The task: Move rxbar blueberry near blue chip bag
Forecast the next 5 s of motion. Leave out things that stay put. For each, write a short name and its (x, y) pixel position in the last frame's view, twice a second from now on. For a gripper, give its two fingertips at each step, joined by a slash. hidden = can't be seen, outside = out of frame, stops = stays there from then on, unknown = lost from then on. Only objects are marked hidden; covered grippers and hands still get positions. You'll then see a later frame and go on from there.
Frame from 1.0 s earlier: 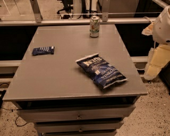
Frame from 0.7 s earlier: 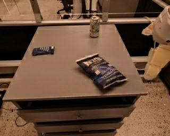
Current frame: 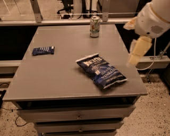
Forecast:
small dark blue RXBAR snack bar: (43, 51) (43, 51) (43, 51) (43, 51) (43, 51) (43, 51) (43, 51) (43, 51) (43, 50) (45, 48) (50, 45)
robot gripper with yellow fingers: (130, 66)/(124, 27) (106, 55)/(101, 21) (94, 54)/(89, 20) (76, 53)/(77, 22) (61, 51)/(66, 24) (49, 52)/(55, 27) (44, 55)/(50, 31) (43, 55)/(48, 37) (43, 51)/(45, 44) (45, 48)/(47, 43) (50, 44)/(51, 42)

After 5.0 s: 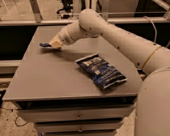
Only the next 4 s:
small dark blue RXBAR snack bar: (50, 45) (64, 45) (77, 44) (92, 47) (109, 56) (110, 59) stops
robot gripper with yellow fingers: (50, 44)/(51, 42) (63, 43)/(65, 41) (77, 42)/(78, 40) (91, 44)/(93, 42) (109, 52)/(110, 50) (105, 55)/(111, 46) (106, 52)/(117, 36) (110, 45)/(125, 23) (113, 38)/(132, 10)

